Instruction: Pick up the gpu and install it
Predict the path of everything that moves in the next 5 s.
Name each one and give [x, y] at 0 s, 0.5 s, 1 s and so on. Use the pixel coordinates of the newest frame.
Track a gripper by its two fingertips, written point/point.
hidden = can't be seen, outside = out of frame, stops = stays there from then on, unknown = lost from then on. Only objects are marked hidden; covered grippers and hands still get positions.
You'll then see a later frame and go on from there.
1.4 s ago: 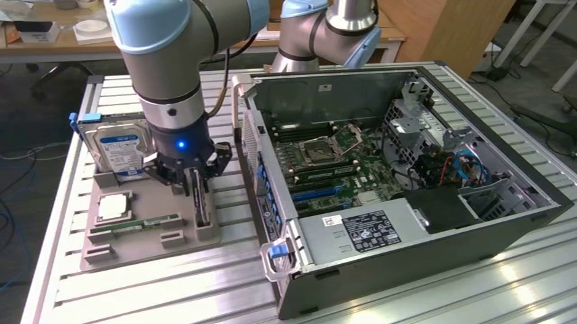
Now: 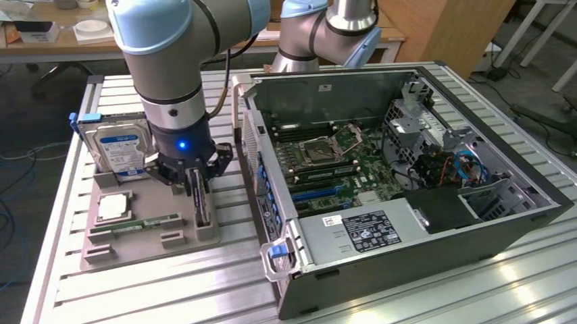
graphics card: [200, 195] [200, 195] [200, 195] [200, 195] [200, 195] [200, 194] [199, 191] [197, 186] [196, 181] [195, 177] [194, 173]
gripper: [207, 190]/[191, 193] [205, 191]/[193, 193] [204, 191]/[194, 193] [204, 191]/[194, 193] [204, 191]/[194, 193] [204, 191]/[194, 193] [203, 186]/[193, 188] [202, 181]/[192, 182] [201, 176]/[191, 178] [201, 173]/[191, 174] [201, 171]/[190, 173]

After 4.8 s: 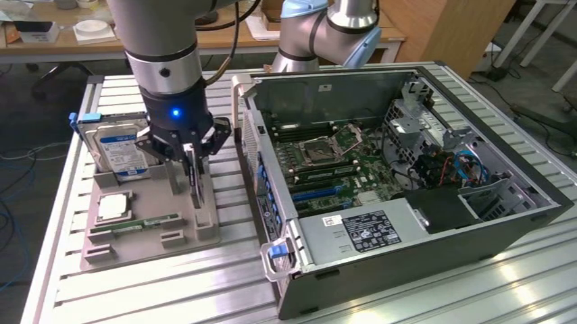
graphics card: [194, 174] [194, 172] [193, 171] [193, 169] [193, 167] [192, 161] [191, 154] [190, 148] [188, 142] [188, 138] [186, 133]
gripper: [201, 171]/[190, 173] [201, 171]/[190, 173] [201, 171]/[190, 173] [200, 168]/[190, 170] [199, 164]/[189, 165] [198, 158]/[188, 159] [197, 151]/[186, 153] [196, 147]/[185, 148] [196, 142]/[184, 144] [195, 138]/[184, 140] [194, 133]/[182, 135]

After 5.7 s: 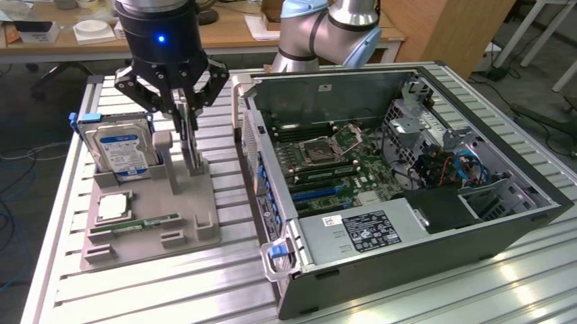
graphics card: [186, 128] [185, 125] [185, 123] [184, 120] [183, 115] [182, 110] [182, 107] [183, 107] [185, 109] [184, 107] [183, 103]
gripper: [193, 129]/[181, 130] [193, 126]/[181, 128] [192, 124]/[180, 125] [192, 121]/[180, 122] [191, 118]/[179, 119] [190, 111]/[178, 113] [190, 108]/[178, 110] [191, 108]/[179, 109] [192, 114]/[180, 115] [192, 114]/[180, 115] [191, 109]/[179, 110]

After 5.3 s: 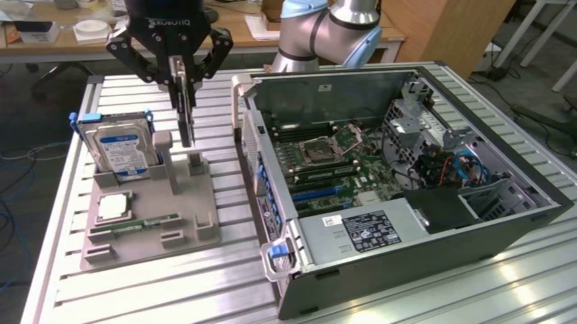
graphics card: [183, 101] [184, 101] [185, 101] [189, 100] [193, 100] [197, 100] [207, 99] [212, 99] [216, 99] [220, 98] [223, 98]
gripper: [191, 106]/[178, 107] [191, 106]/[178, 107] [193, 106]/[180, 107] [197, 105]/[184, 106] [201, 105]/[188, 106] [205, 105]/[192, 106] [212, 104]/[200, 105] [218, 104]/[206, 105] [221, 104]/[209, 105] [224, 103]/[212, 104] [227, 103]/[215, 104]

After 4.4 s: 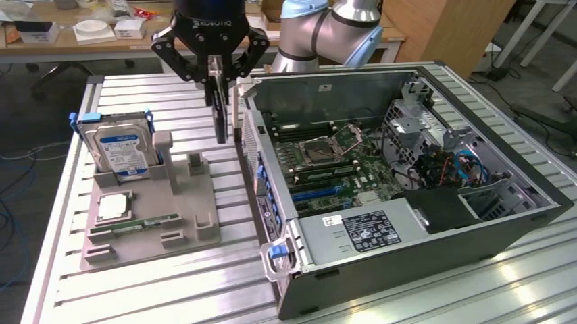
graphics card: [219, 98] [223, 98] [226, 98] [230, 98] [234, 98] [238, 97] [241, 97] [244, 97] [248, 97] [252, 97] [256, 97]
gripper: [224, 103]/[211, 105] [227, 103]/[215, 104] [230, 103]/[218, 104] [233, 103]/[221, 104] [236, 102]/[224, 104] [240, 102]/[228, 103] [243, 102]/[231, 103] [246, 102]/[234, 103] [249, 101]/[237, 102] [253, 101]/[242, 102] [256, 101]/[245, 102]

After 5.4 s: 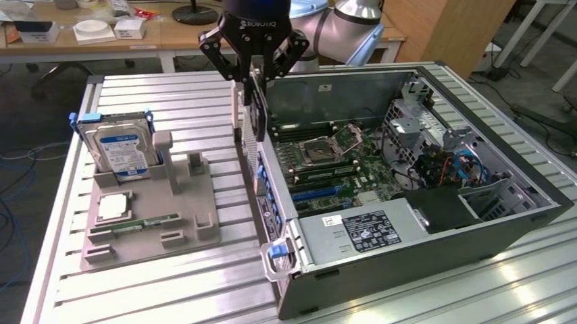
graphics card: [259, 97] [262, 97] [266, 97] [268, 97] [270, 97] [273, 97] [275, 97] [278, 97] [280, 97] stops
gripper: [259, 103]/[248, 104] [262, 103]/[251, 104] [265, 103]/[253, 104] [267, 103]/[255, 104] [269, 103]/[258, 104] [271, 102]/[260, 103] [274, 102]/[262, 103] [276, 102]/[265, 103] [279, 102]/[268, 103] [282, 102]/[271, 102] [284, 101]/[273, 102]

